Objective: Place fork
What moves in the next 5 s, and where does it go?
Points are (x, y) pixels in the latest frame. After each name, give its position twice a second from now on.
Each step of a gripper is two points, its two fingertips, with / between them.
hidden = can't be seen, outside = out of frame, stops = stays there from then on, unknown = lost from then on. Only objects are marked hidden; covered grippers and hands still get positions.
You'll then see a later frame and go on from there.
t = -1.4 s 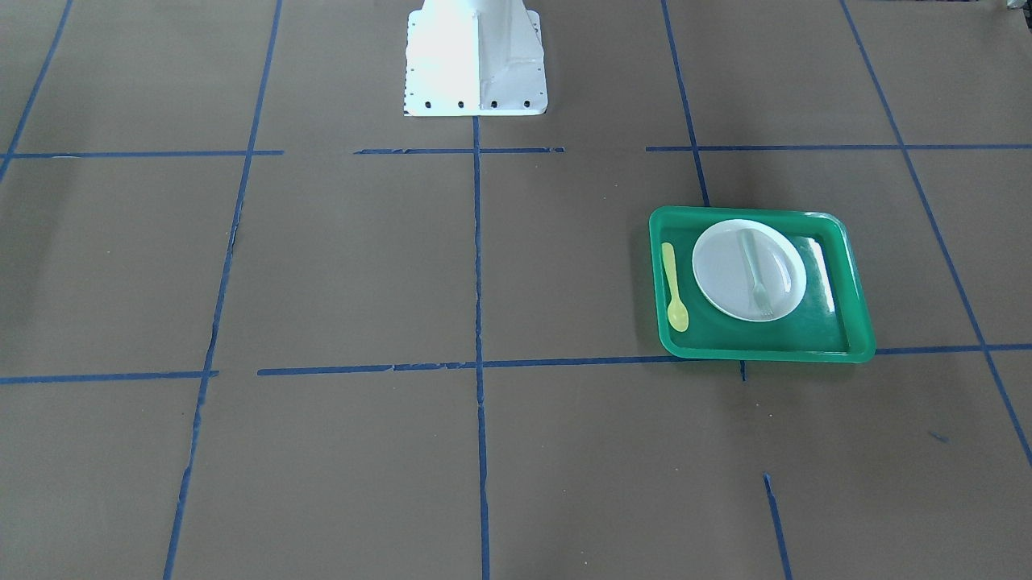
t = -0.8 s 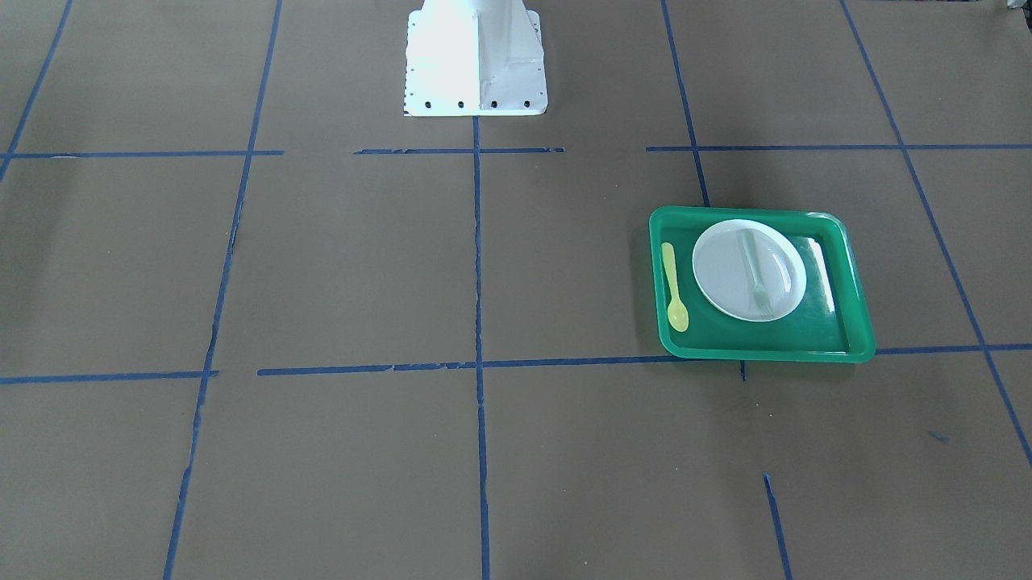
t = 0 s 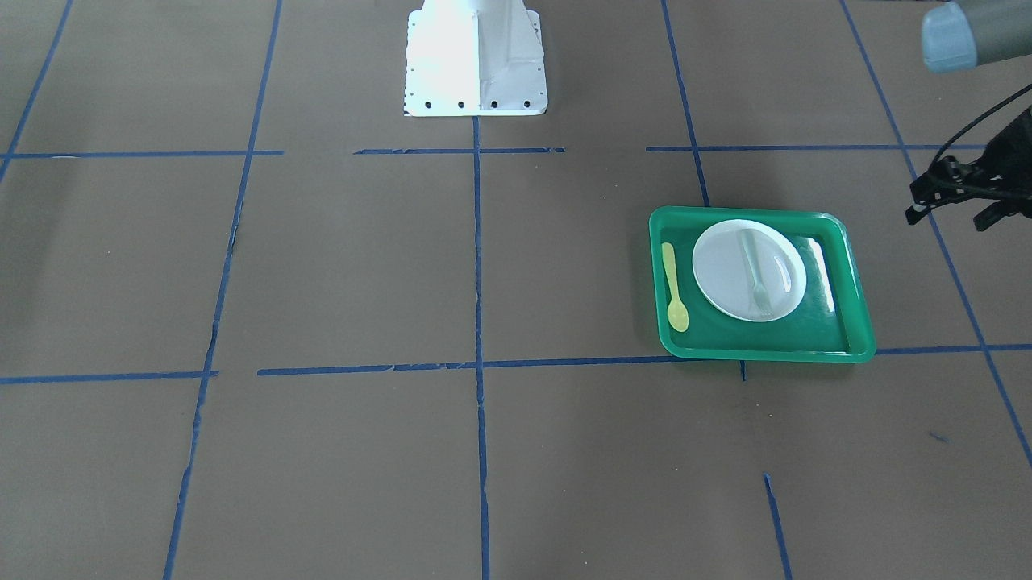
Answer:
pale green plastic fork: (755, 271) (755, 271) (755, 271) (755, 271) (755, 271) (754, 270) (754, 269) (755, 268) (793, 269) (831, 270) (833, 274)
robot's left gripper: (971, 228)/(908, 221) (865, 253)/(809, 248) (809, 271)/(755, 269) (791, 278)/(739, 276) (781, 275)/(731, 274) (772, 273)/(727, 272) (754, 274)/(737, 273) (753, 266)/(744, 266) (789, 266)/(780, 265) (832, 272)/(823, 271) (837, 273)/(823, 271)

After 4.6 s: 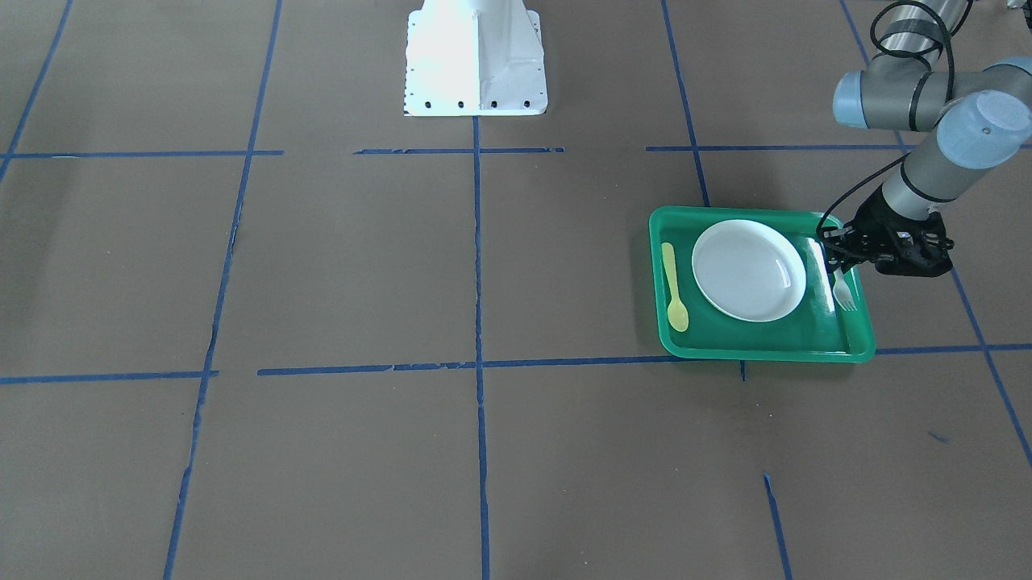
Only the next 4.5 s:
robot's left gripper: (835, 272)/(825, 271) (843, 273)/(817, 270) (886, 273)/(831, 267) (996, 273)/(929, 260) outside outside outside stops

